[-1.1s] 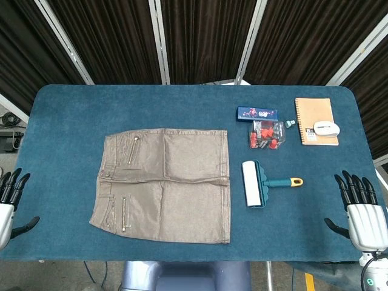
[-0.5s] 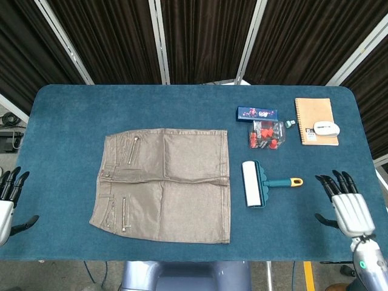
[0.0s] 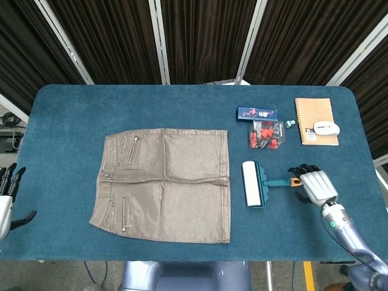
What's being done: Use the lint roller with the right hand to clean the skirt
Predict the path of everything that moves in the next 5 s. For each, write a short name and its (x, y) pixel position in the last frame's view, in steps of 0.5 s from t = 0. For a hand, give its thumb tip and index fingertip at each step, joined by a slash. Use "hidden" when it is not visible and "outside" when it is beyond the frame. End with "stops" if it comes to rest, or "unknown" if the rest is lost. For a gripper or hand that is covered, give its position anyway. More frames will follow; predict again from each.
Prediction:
teal lint roller with white roll: (267, 183) (267, 183) (266, 182) (262, 180) (242, 178) (204, 184) (196, 191) (225, 177) (224, 180) (200, 205) (206, 201)
right robot hand: (295, 192)/(288, 170) (283, 190)/(274, 170) (279, 189)/(270, 172) (276, 186)/(267, 171) (257, 180)/(246, 166) (216, 182)/(206, 171) (203, 187)/(197, 177) (233, 175)/(229, 165) (232, 179)/(228, 168) (206, 200)/(206, 182) (213, 195)/(213, 174)

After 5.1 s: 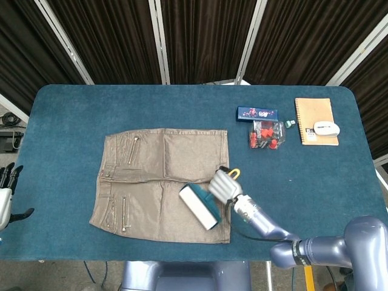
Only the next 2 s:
teal lint roller with white roll: (209, 199) (243, 176) (262, 171) stops
right robot hand: (216, 192)/(216, 172) (250, 172)/(250, 152) (272, 169)/(270, 149) (283, 175)/(276, 146) (307, 196)/(299, 154)

